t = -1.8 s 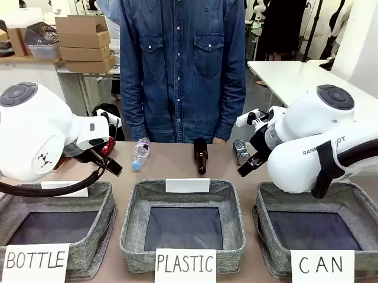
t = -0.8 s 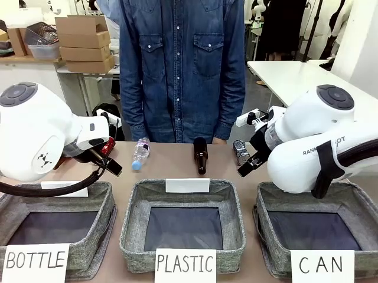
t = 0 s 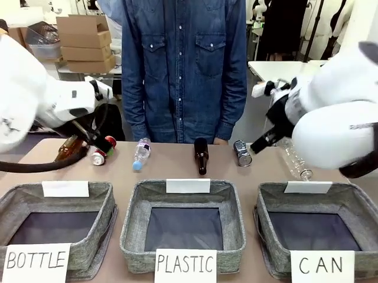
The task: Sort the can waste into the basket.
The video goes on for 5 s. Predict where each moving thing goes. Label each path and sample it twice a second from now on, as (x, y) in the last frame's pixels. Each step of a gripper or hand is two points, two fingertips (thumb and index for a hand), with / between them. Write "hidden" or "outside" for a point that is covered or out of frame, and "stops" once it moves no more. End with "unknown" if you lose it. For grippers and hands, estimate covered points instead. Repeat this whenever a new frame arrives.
dark brown glass bottle: (201, 154) (201, 154) (201, 154) (201, 154) (201, 154) (201, 154) (200, 153) (186, 103) (185, 48) (182, 37) (127, 58)
hand on the left: outside outside outside outside outside outside outside outside (156, 142)/(148, 145) (170, 57)/(177, 71) (133, 56)/(129, 75)
hand on the right: (214, 144)/(219, 150) (213, 144)/(218, 150) (213, 144)/(217, 150) (213, 144)/(217, 149) (211, 143)/(216, 147) (202, 143)/(210, 148) (188, 142)/(199, 151) (183, 94)/(183, 108) (194, 48)/(175, 52) (194, 40)/(186, 40) (207, 99)/(207, 101)
robot's left gripper: (109, 152)/(89, 137) (106, 136)/(84, 119) (101, 136)/(101, 125) outside/(5, 104) outside outside stops
robot's right gripper: (273, 136)/(251, 149) (283, 116)/(259, 130) (285, 116)/(269, 110) (361, 119)/(368, 88) (373, 142)/outside (374, 144)/outside (373, 144)/(374, 113) (308, 120)/(287, 103) (322, 129)/(307, 108) (349, 130)/(336, 106) (316, 127)/(300, 108)

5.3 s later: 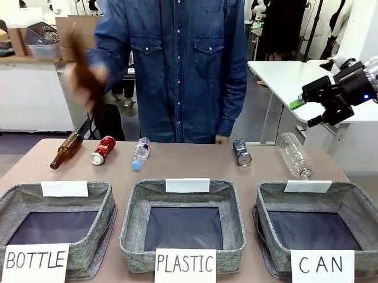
dark brown glass bottle: (86, 74) (52, 227) (46, 225) (44, 225) (42, 226) stops
small plastic bottle with blue cap: (141, 154) (141, 154) (141, 154) (141, 154) (141, 154) (141, 154) (141, 154) (145, 147) (158, 85) (169, 10) (172, 95)
black soda can: (242, 153) (242, 153) (242, 153) (242, 153) (242, 153) (242, 153) (242, 153) (249, 148) (283, 140) (337, 155) (368, 184)
hand on the left: (103, 71)/(87, 93) (68, 223)/(37, 236) (112, 117)/(102, 133) (120, 126)/(112, 139) (129, 136)/(123, 144) (138, 141)/(133, 148) (148, 133)/(142, 140) (156, 133)/(143, 142) (158, 79)/(153, 85) (155, 10)/(169, 10) (164, 87)/(172, 98)
hand on the right: (216, 144)/(220, 148) (214, 143)/(220, 144) (213, 143)/(217, 147) (210, 143)/(215, 147) (208, 143)/(213, 148) (206, 143)/(212, 148) (210, 144)/(215, 149) (212, 144)/(217, 150) stops
robot's right gripper: (309, 124)/(292, 106) (296, 125)/(277, 111) (259, 143)/(237, 139) (251, 148)/(230, 148) (251, 152)/(230, 152) (241, 154)/(237, 154) (241, 155)/(239, 155) (247, 153)/(238, 152) (280, 138)/(270, 138) (341, 156)/(328, 156) outside

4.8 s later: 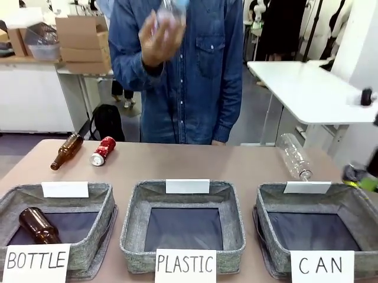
small plastic bottle with blue cap: (171, 13) (173, 217) (171, 222) stops
black soda can: (363, 178) (375, 192) (371, 190) (355, 204) (331, 231) (326, 236) stops
large clear plastic bottle: (295, 156) (295, 156) (295, 156) (295, 156) (295, 156) (295, 156) (295, 156) (295, 156) (293, 158) (206, 120) (184, 74)
hand on the left: (153, 12)/(167, 20) (180, 199)/(181, 215) (174, 153)/(172, 162) (161, 138)/(157, 144) (143, 142)/(139, 148) (138, 143)/(133, 149) (144, 143)/(139, 149) (150, 143)/(145, 149) stops
hand on the right: (212, 146)/(217, 151) (214, 143)/(219, 147) (213, 144)/(218, 149) (209, 144)/(214, 149) (204, 143)/(209, 148) (203, 143)/(209, 148) (205, 143)/(210, 148) (253, 125)/(264, 135) (273, 149)/(296, 150) (201, 106)/(209, 130) (187, 65)/(177, 90)
robot's right gripper: (373, 183)/(365, 185) outside (376, 189)/outside (369, 184)/outside (366, 175)/outside (358, 163)/outside (349, 115)/(361, 69) (337, 98)/(350, 47) (342, 100)/(354, 49) stops

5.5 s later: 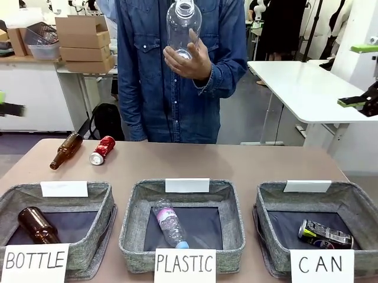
small plastic bottle with blue cap: (170, 225) (170, 225) (159, 224) (154, 221) stops
large clear plastic bottle: (184, 28) (186, 176) (195, 224) stops
amber glass bottle: (67, 150) (67, 150) (67, 150) (67, 150) (67, 150) (67, 150) (67, 150) (67, 150) (68, 150) (94, 137) (136, 115)
red soda can: (103, 150) (103, 150) (103, 150) (103, 150) (103, 150) (103, 150) (103, 150) (103, 150) (103, 150) (114, 149) (134, 147)
hand on the left: (148, 143)/(143, 149) (146, 143)/(141, 149) (146, 143)/(142, 149) (145, 143)/(140, 149) (143, 143)/(139, 149) (140, 143)/(135, 149) (141, 143)/(136, 149) (130, 142)/(121, 148) (90, 139)/(70, 146) (99, 126)/(83, 137) (140, 106)/(137, 123)
hand on the right: (192, 31)/(166, 48) (189, 157)/(198, 171) (185, 198)/(197, 215) (205, 128)/(216, 132) (212, 143)/(217, 147) (206, 143)/(211, 148) (205, 143)/(210, 149) (207, 144)/(213, 148) stops
robot's left gripper: (7, 100)/(27, 110) (46, 103)/(49, 115) (31, 100)/(29, 110) (76, 125)/(61, 125) (90, 138)/(73, 134) (96, 150)/(78, 146) (105, 151)/(87, 146) (113, 157)/(103, 154) (110, 156)/(102, 154) (115, 157)/(114, 157) (153, 155)/(153, 155)

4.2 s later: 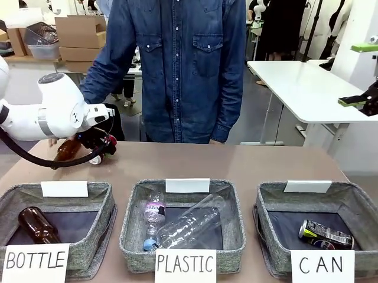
amber glass bottle: (68, 150) (111, 128) (154, 106) (173, 26) (151, 46) (115, 77) (89, 150) (76, 219) stops
red soda can: (103, 150) (122, 148) (142, 147) (99, 196) hidden hidden hidden hidden hidden hidden (116, 132)
hand on the left: (74, 138)/(50, 146) (115, 118)/(104, 131) (157, 98)/(158, 117) (162, 25)/(172, 29) (147, 41)/(147, 45) (122, 66)/(106, 69) (101, 141)/(82, 154) (89, 196)/(73, 209) (142, 141)/(136, 146) (139, 143)/(134, 149) outside
robot's left gripper: (107, 156)/(106, 155) (131, 158)/(131, 158) (157, 156)/(157, 156) (114, 213)/(114, 213) (11, 162)/(11, 162) outside outside outside outside outside (143, 138)/(143, 138)
robot's right gripper: (343, 100)/(355, 49) (343, 99)/(355, 48) (343, 99)/(355, 48) (343, 99)/(356, 48) (343, 99)/(356, 48) (343, 99)/(356, 48) (343, 99)/(356, 48) (343, 99)/(356, 48) (343, 99)/(356, 48) (343, 99)/(356, 48) (376, 104)/outside

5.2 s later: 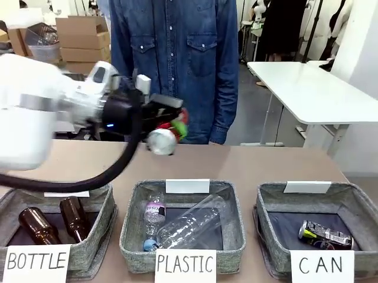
black soda can: (326, 236) (326, 236) (326, 236) (326, 236) (326, 236) (326, 236) (326, 236) (326, 236) (329, 232) (331, 230) (331, 229)
red soda can: (169, 131) (182, 123) (218, 131) (264, 154) (306, 180) (332, 201) (321, 199) (317, 198) (314, 228) (310, 234) (308, 232)
robot's left gripper: (190, 135)/(190, 135) (214, 121)/(214, 121) (221, 122)/(221, 122) (323, 166)/(323, 166) (343, 197)/(343, 197) (350, 218)/(350, 218) (335, 215)/(335, 215) (352, 213)/(317, 202) (351, 213)/(318, 203) (356, 206)/(314, 194) (304, 176)/(264, 173)

